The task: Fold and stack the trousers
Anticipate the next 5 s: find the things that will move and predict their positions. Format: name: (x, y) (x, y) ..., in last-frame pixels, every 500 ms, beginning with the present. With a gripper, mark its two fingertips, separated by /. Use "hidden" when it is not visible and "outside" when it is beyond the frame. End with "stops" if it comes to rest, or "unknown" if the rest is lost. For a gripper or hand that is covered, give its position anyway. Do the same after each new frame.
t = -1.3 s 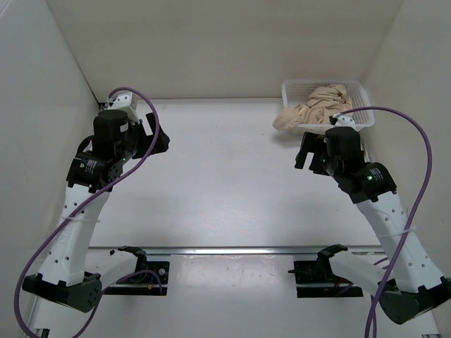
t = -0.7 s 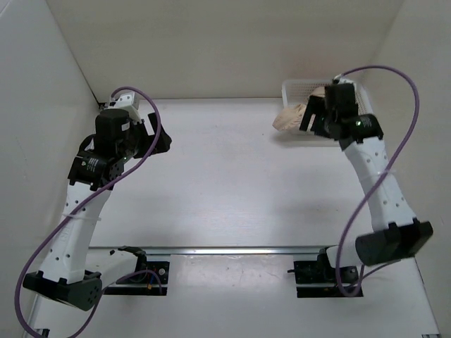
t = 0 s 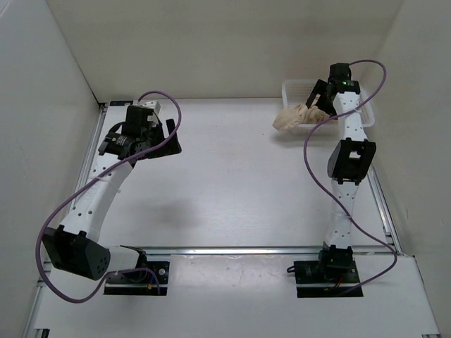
beige trousers: (317, 108) (314, 104) (309, 98) (266, 150) (255, 167) (255, 166) (254, 167) (203, 116) (192, 161) (202, 182) (214, 188)
robot's left gripper: (157, 153)/(180, 148) (158, 155)/(181, 151) (154, 145)/(178, 141) (133, 138)/(158, 129) (164, 170)/(186, 164) (205, 198)/(227, 194) (216, 202)/(216, 202) (137, 102)/(137, 102) (157, 130)/(157, 130) (255, 144)/(277, 149) (161, 175)/(183, 166)
robot's right gripper: (309, 108)/(328, 117) (310, 114)/(316, 116) (327, 60)/(327, 60) (240, 112)/(240, 112) (279, 143)/(304, 149) (278, 157)/(297, 167) (277, 146)/(277, 146) (243, 59)/(243, 59) (235, 117)/(256, 120) (300, 151)/(325, 159) (276, 189)/(286, 190)

